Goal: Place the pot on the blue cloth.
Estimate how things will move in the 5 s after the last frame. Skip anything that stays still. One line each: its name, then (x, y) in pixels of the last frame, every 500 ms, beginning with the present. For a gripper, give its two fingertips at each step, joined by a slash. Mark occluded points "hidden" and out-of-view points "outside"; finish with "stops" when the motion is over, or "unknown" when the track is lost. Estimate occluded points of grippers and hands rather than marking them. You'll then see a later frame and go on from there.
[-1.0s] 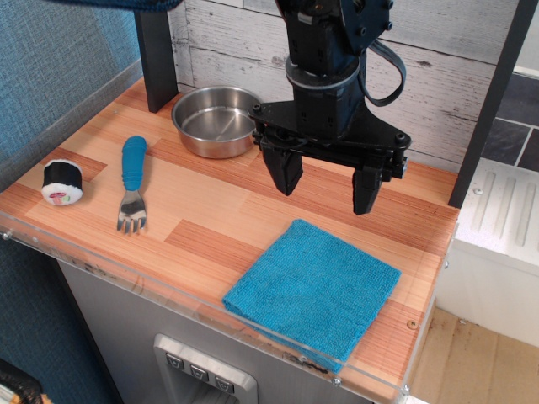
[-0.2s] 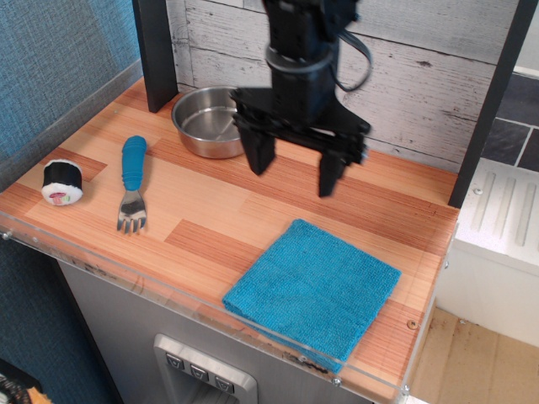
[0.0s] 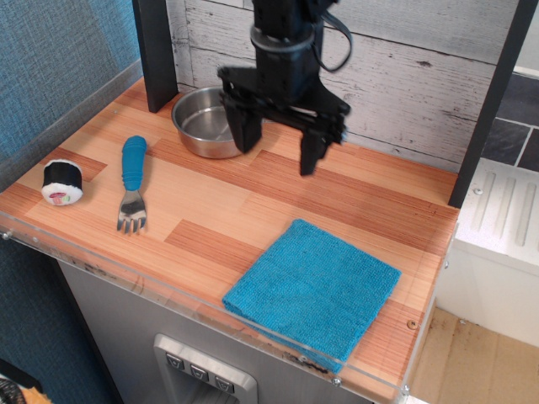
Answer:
small steel pot with wire handle: (219, 122) (219, 122) (219, 122) (219, 122) (219, 122) (204, 124) (197, 128) (200, 117) (223, 111) (232, 162) (259, 210)
black robot gripper: (246, 151)/(307, 174) (232, 124)/(283, 150) (218, 96)/(259, 125) (209, 121)/(246, 150) (207, 139)/(231, 163) (207, 141)/(221, 161) (207, 145)/(219, 163) (216, 119)/(228, 136) (243, 114)/(256, 130) (251, 173)/(263, 192) (274, 231)/(286, 254)

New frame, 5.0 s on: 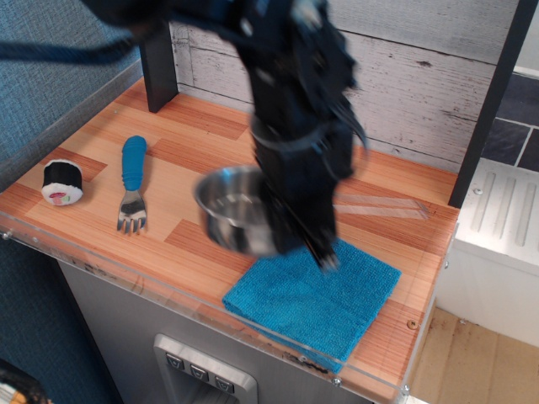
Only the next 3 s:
small steel pot with wire handle: (259, 210) (295, 256) (314, 277) (308, 272) (302, 267) stops
black robot gripper: (274, 231)/(286, 254) (310, 286)/(320, 310) (327, 313)/(336, 339) (309, 301)/(334, 346) (292, 289)/(332, 353) (292, 246)/(334, 313) (291, 210)/(333, 279)

